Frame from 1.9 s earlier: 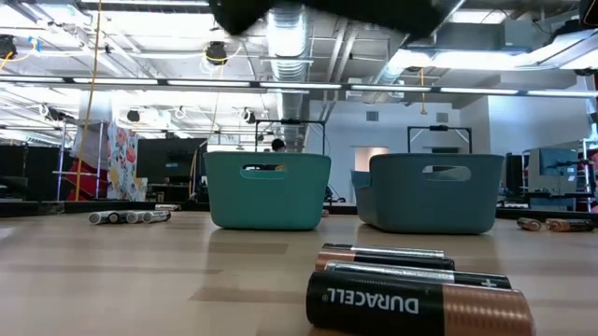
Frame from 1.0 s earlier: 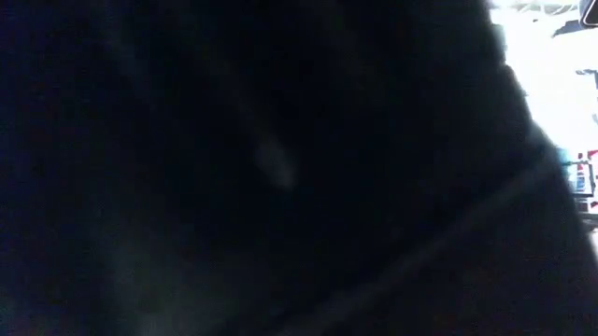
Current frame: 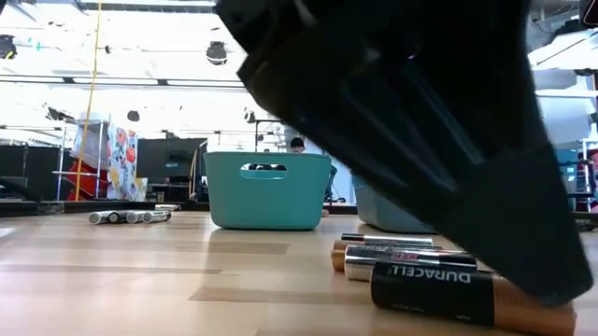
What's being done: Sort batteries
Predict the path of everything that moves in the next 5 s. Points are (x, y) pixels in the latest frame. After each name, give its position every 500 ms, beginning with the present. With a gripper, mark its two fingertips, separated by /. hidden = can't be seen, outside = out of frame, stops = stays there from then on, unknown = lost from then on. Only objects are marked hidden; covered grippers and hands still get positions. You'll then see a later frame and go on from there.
black and copper Duracell battery: (473, 298) (461, 298) (450, 298) (441, 298) (466, 129) (329, 83) hidden hidden hidden hidden hidden
silver Energizer battery: (411, 266) hidden hidden hidden (406, 243) (405, 239) (405, 237) stops
black and copper Duracell battery: (394, 259) hidden hidden hidden (393, 235) (395, 232) stops
silver Energizer battery: (387, 245) hidden hidden hidden (391, 231) (391, 229) hidden hidden hidden hidden hidden
robot's left gripper: (501, 248)/(586, 294) (491, 281)/outside (433, 327)/outside outside (484, 114)/(498, 109) (316, 82)/(317, 82) (286, 127)/(287, 126) (274, 189)/(274, 188) (270, 211)/(269, 211) (270, 211)/(269, 211) (290, 168)/(290, 166)
robot's right gripper: outside outside outside outside outside outside (570, 97)/(566, 116) (506, 112)/(510, 127) (494, 113)/(499, 128) stops

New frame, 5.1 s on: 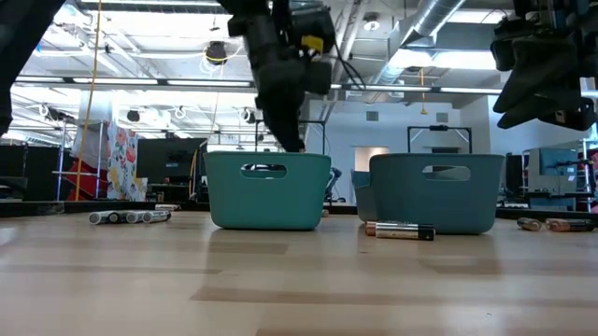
robot's left gripper: (294, 156)/(294, 153) (268, 115)/(272, 109) (227, 90)/(233, 85) (213, 107)/(222, 95) (213, 107)/(221, 95) (213, 108)/(221, 95) (230, 90)/(236, 77) (207, 87)/(210, 79) (182, 84)/(183, 78) (168, 87)/(170, 82) (168, 88)/(170, 83)
robot's right gripper: (494, 113)/(499, 127) (471, 94)/(470, 104) (483, 73)/(483, 79) (563, 129)/(566, 131) (540, 158)/(547, 162) (526, 169)/(531, 171) (443, 119)/(449, 124) (354, 141)/(363, 145) (308, 178)/(318, 181) (316, 192)/(328, 194) (324, 211)/(332, 212)

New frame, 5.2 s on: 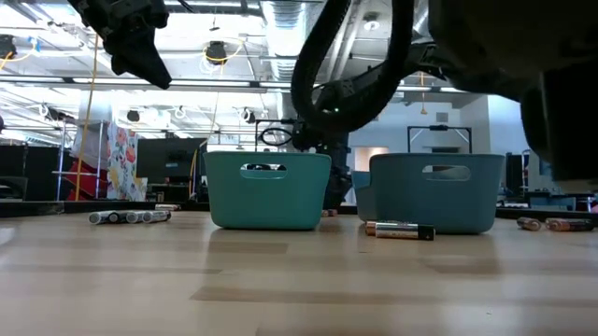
robot's right gripper: (325, 211)/(332, 213) (341, 211)/(342, 211) (345, 188)/(346, 188) (333, 192)/(343, 194) (340, 212)/(355, 213) (365, 214)/(372, 215) (368, 191)/(374, 193) (360, 178)/(366, 180) (348, 178)/(353, 180) (314, 185)/(322, 187) (319, 203)/(330, 205)

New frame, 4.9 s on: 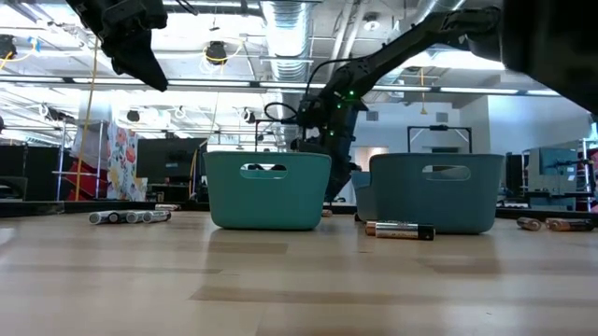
black and copper battery: (320, 213) (323, 213) (321, 212) (322, 212) (328, 204) (343, 168) (333, 146) (269, 119) hidden hidden hidden
robot's right gripper: (316, 197)/(328, 200) (320, 209)/(330, 211) (337, 226)/(342, 227) (334, 219)/(337, 220) (346, 220)/(347, 220) (364, 199)/(365, 200) (343, 146)/(344, 147) (286, 125)/(286, 126) (292, 211)/(291, 211) (294, 212)/(294, 212) (311, 192)/(310, 195)

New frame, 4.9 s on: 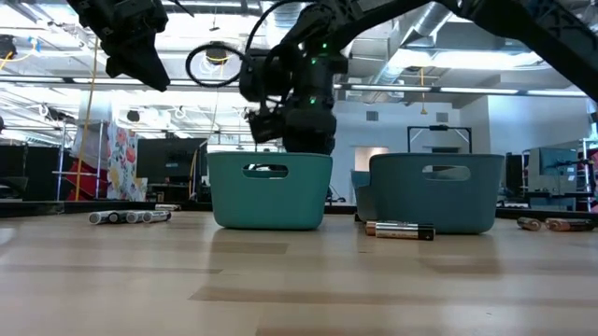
robot's left gripper: (165, 91)/(168, 85) (166, 90)/(168, 86) (171, 87)/(175, 82) (204, 110)/(210, 105) (199, 148)/(210, 146) (160, 196)/(183, 195) (165, 214)/(190, 214) (163, 210)/(192, 211) (154, 212)/(184, 215) (150, 212)/(181, 214) (157, 206)/(187, 207)
robot's right gripper: (306, 203)/(306, 205) (322, 84)/(321, 95) (431, 79)/(430, 93) (501, 99)/(500, 115) (506, 92)/(504, 109) (490, 105)/(494, 118) (485, 109)/(491, 121) (486, 110)/(492, 122) (487, 110)/(493, 123) (493, 117)/(500, 129) (493, 117)/(499, 129)

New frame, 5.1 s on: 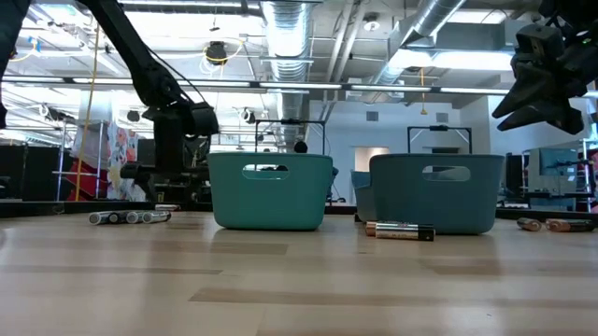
silver and black battery: (167, 207) (167, 207) (169, 207) (170, 207) (172, 207) (172, 207) (180, 195) (200, 162) (283, 102) (362, 81) (398, 105)
robot's left gripper: (155, 204)/(185, 205) (157, 212)/(186, 212) (153, 217)/(181, 220) (154, 215)/(180, 217) (151, 215)/(177, 218) (154, 215)/(174, 217) (156, 208)/(177, 210) (195, 164)/(215, 161) (275, 101)/(292, 91) (373, 79)/(389, 66) (383, 163)/(398, 158)
robot's right gripper: (493, 117)/(499, 129) (493, 117)/(499, 129) (492, 116)/(499, 129) (493, 116)/(499, 129) (492, 116)/(499, 129) (492, 116)/(499, 129) (493, 116)/(499, 129) (493, 117)/(500, 129) (503, 127)/(511, 139) stops

